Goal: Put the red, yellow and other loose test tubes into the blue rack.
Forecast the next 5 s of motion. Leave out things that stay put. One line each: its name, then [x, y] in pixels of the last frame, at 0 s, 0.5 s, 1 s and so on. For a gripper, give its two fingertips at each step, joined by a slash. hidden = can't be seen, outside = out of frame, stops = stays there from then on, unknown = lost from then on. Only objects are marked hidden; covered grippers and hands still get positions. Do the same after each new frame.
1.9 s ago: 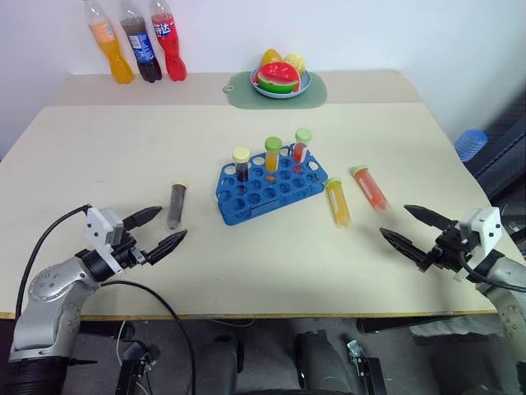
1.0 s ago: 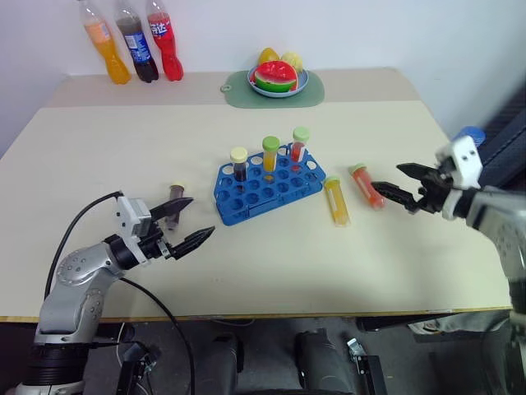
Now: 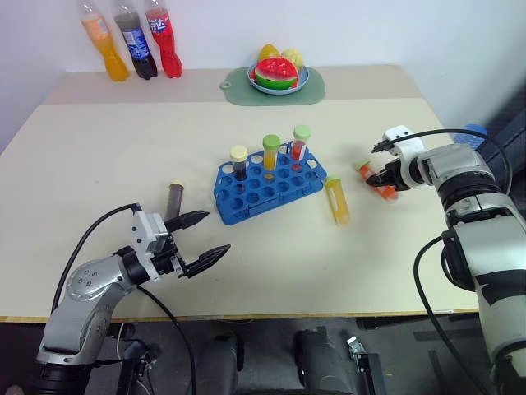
red test tube with green cap: [377, 182] [346, 163] [315, 144] [310, 152] [305, 156] [306, 166] [309, 169] [312, 169] [321, 171] [322, 173] [309, 169]
yellow test tube with green cap: [337, 200] [334, 200] [332, 200] [327, 200] [326, 200] [329, 200] [332, 201] [336, 202] [360, 200] [362, 235] [285, 184]
dark test tube with cream cap: [173, 204] [173, 204] [173, 204] [169, 207] [168, 208] [170, 208] [171, 207] [174, 206] [183, 203] [185, 204] [172, 207]
left gripper: [210, 212]/[231, 244] [210, 204]/[231, 235] [210, 196]/[232, 225] [208, 198]/[231, 227] [211, 195]/[234, 226] [215, 193]/[239, 223] [224, 194]/[247, 223] [225, 202]/[247, 230] [219, 204]/[244, 231] [224, 195]/[245, 225] [224, 197]/[244, 226]
right gripper: [366, 183]/[371, 176] [335, 161]/[347, 156] [304, 140]/[324, 137] [299, 148]/[318, 144] [295, 152]/[313, 148] [298, 167]/[326, 148] [318, 190]/[346, 179] [314, 200]/[321, 194] [346, 198]/[354, 192] [346, 230]/[358, 223] [272, 181]/[291, 172]

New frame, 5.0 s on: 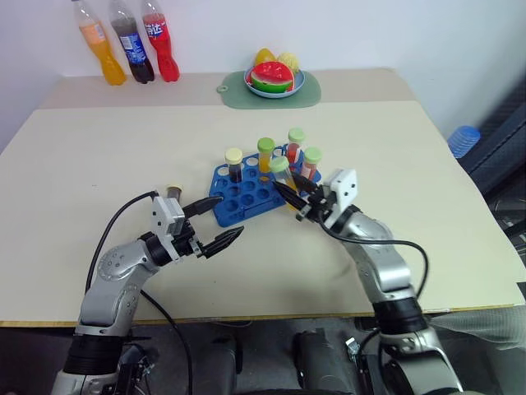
yellow test tube with green cap: [285, 184] [276, 165] [276, 167] [278, 179] [281, 179] [285, 179] [283, 179] [287, 179] [284, 179] stops
dark test tube with cream cap: [172, 207] [169, 208] [169, 208] [171, 208] [173, 207] [177, 205] [180, 201] [202, 181] [236, 174] [253, 175] [251, 190]
left gripper: [224, 197]/[244, 226] [213, 201]/[236, 229] [206, 200]/[230, 227] [196, 195]/[219, 216] [187, 190]/[198, 202] [188, 188]/[193, 196] [187, 186]/[192, 193] [207, 172]/[214, 178] [239, 165]/[246, 171] [256, 166]/[264, 173] [253, 174]/[272, 193]
right gripper: [272, 181]/[291, 172] [264, 159]/[282, 153] [263, 163]/[283, 158] [262, 181]/[289, 165] [287, 216]/[305, 186] [299, 234]/[313, 193] [301, 236]/[315, 196] [310, 238]/[329, 204] [317, 239]/[342, 210] stops

